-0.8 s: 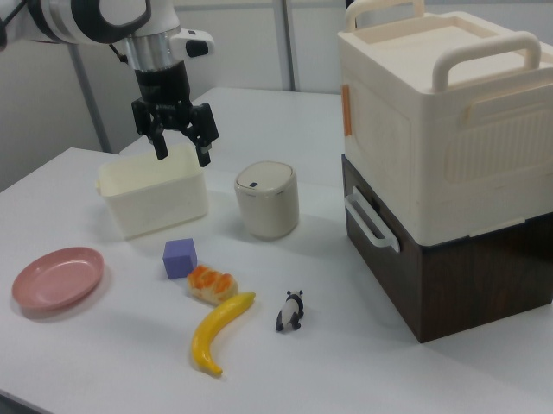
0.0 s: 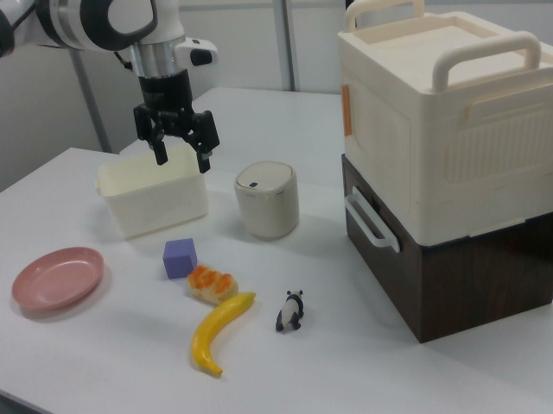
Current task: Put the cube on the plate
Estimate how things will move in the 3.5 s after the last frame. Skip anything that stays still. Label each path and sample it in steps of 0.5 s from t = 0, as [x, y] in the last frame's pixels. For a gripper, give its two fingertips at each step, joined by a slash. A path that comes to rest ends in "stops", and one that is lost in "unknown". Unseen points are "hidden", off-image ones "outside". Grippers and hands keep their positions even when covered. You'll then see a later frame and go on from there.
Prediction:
purple cube: [180, 258] [180, 258] [180, 258] [170, 255] [144, 249] [113, 244] [46, 253] [51, 265]
gripper: [207, 172]/[168, 165] [209, 186]/[167, 182] [198, 224]/[158, 223] [198, 250]/[161, 252] [195, 260]/[172, 262] [129, 244]/[105, 248] [61, 252]/[36, 257] [79, 236]/[39, 244]

